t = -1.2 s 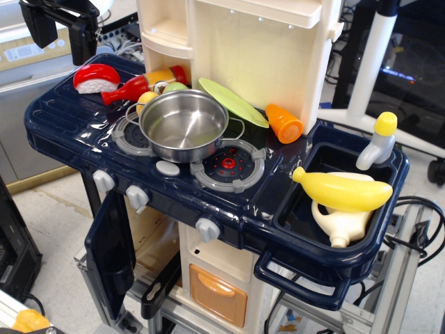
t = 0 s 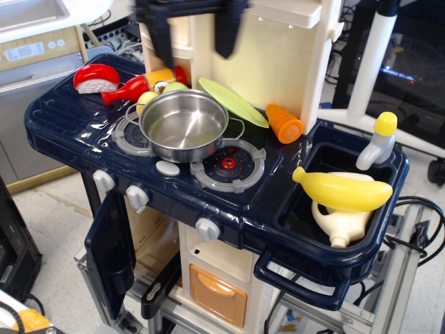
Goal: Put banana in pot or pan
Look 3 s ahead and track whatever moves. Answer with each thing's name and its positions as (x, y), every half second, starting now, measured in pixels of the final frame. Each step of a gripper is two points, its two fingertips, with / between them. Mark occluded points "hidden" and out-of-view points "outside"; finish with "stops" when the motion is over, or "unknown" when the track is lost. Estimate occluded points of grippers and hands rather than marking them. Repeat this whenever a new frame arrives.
yellow toy banana: (343, 191) (343, 191) (343, 191) (343, 191) (304, 170) (254, 144) (205, 118)
black robot gripper: (167, 67)/(225, 57) (259, 120)/(300, 97) (319, 166)/(348, 135) (330, 203)/(355, 171) (289, 187)/(316, 158) (235, 157)/(265, 132) (181, 127)/(214, 107)

